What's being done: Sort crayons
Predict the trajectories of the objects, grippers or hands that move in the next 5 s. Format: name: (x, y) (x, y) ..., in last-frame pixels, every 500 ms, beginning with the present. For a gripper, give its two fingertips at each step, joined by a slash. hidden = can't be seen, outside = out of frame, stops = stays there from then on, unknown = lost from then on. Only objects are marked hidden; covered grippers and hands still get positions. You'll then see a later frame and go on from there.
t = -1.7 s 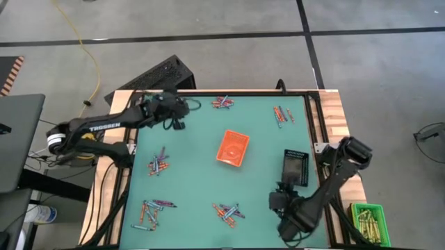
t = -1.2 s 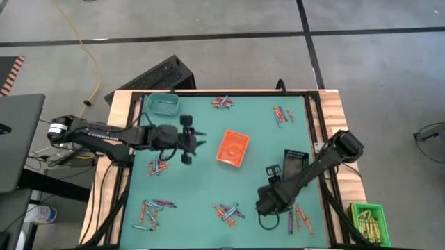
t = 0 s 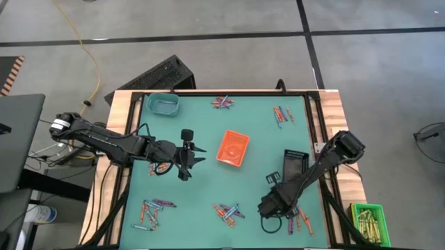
light blue crayon: hidden hidden hidden hidden (238, 197) (227, 194) (224, 191) (219, 188) (213, 185) (213, 183) (221, 167)
robot's left gripper: (207, 152)/(206, 158) (206, 156)/(205, 162) (206, 157)/(205, 163) (208, 163)/(207, 169) (218, 174)/(216, 180) (224, 177)/(223, 183) (222, 183)/(221, 189) (221, 182)/(220, 189) (220, 181)/(220, 187) (221, 181)/(221, 182) (225, 164)/(225, 164)
robot's right gripper: (282, 195)/(280, 191) (279, 195)/(278, 191) (273, 200)/(273, 200) (253, 203)/(253, 202) (236, 196)/(236, 196) (225, 196)/(225, 196) (223, 193)/(223, 193) (217, 191)/(217, 191) (213, 185)/(213, 185) (213, 182)/(213, 182) (223, 173)/(224, 164)

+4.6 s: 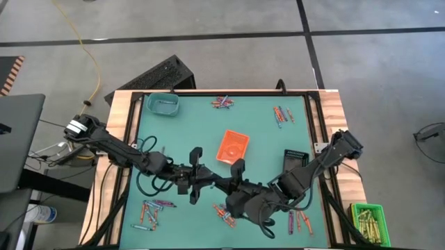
light blue crayon: (213, 182) (222, 163) hidden hidden hidden hidden (164, 110) (163, 110) hidden (163, 110) (163, 110)
robot's left gripper: (221, 180)/(221, 181) (225, 157)/(225, 158) (211, 119)/(211, 120) (184, 103)/(184, 103) (169, 100)/(169, 101) (165, 102)/(166, 103) (164, 99)/(165, 103) (171, 93)/(173, 97) (191, 117)/(192, 122) (205, 147)/(204, 152) (211, 155)/(211, 160)
robot's right gripper: (214, 180)/(214, 180) (228, 172)/(229, 161) (250, 178)/(253, 169) (258, 181)/(262, 173) (257, 184)/(261, 176) (256, 186)/(260, 178) (256, 187)/(260, 178) (265, 193)/(268, 184) (281, 207)/(284, 198) (307, 210)/(312, 203) (303, 215)/(309, 209)

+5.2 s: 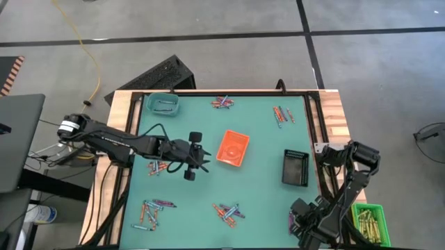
orange crayon: hidden hidden hidden (294, 210) (280, 193) (265, 178) (251, 164) (237, 150) (232, 150) stops
robot's left gripper: (211, 155)/(211, 160) (211, 156)/(210, 161) (212, 156)/(211, 161) (212, 156)/(211, 161) (212, 161)/(211, 166) (214, 184)/(212, 188) (212, 196)/(210, 200) stops
robot's right gripper: (302, 215)/(307, 209) (301, 216)/(303, 213) (301, 215)/(301, 215) (298, 207)/(298, 207) (286, 194)/(286, 194) (249, 169)/(249, 169) (234, 148)/(234, 148) (234, 146)/(234, 146) (233, 146)/(235, 142) (233, 150)/(235, 146) (237, 179)/(238, 174)

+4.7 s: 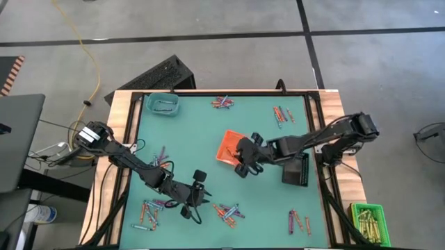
orange crayon: (308, 226) (308, 226) (308, 226) hidden hidden hidden hidden hidden hidden (271, 184) hidden
robot's right gripper: (233, 157)/(235, 153) (244, 197)/(244, 192) (276, 228)/(276, 223) (301, 226)/(303, 222) (305, 225)/(308, 222) (308, 226)/(311, 223) (311, 225)/(312, 225) (312, 222)/(312, 222) (309, 207)/(309, 207) (276, 186)/(276, 186) (246, 157)/(246, 157)

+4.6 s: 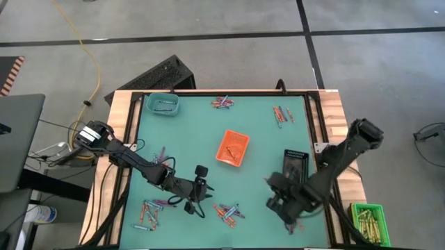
orange crayon: (271, 184) hidden hidden hidden hidden (238, 147) stops
robot's right gripper: (268, 180)/(268, 180) (244, 153)/(244, 153) (231, 148)/(231, 147) (230, 146)/(230, 146) (230, 148)/(233, 145) (235, 162)/(238, 156) (276, 210)/(278, 204) (302, 219)/(305, 214) (307, 224)/(311, 220) (302, 224)/(306, 220) (299, 225)/(301, 221)

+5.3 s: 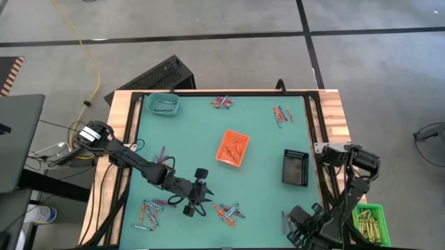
purple crayon: (283, 223) (273, 222) (267, 222) stops
robot's left gripper: (214, 195)/(212, 200) (213, 194)/(211, 199) (208, 191)/(206, 195) (188, 186)/(187, 191) (168, 200)/(166, 205) (153, 204)/(152, 210) (152, 207)/(151, 212) (151, 214)/(150, 219) (152, 215)/(150, 220) (152, 218)/(152, 219) (150, 221)/(150, 221)
robot's right gripper: (301, 222)/(301, 222) (304, 213)/(304, 213) (265, 186)/(265, 186) (246, 159)/(246, 159) (236, 150)/(236, 150) (235, 144)/(235, 143) (235, 145)/(233, 143) (235, 149)/(234, 146) stops

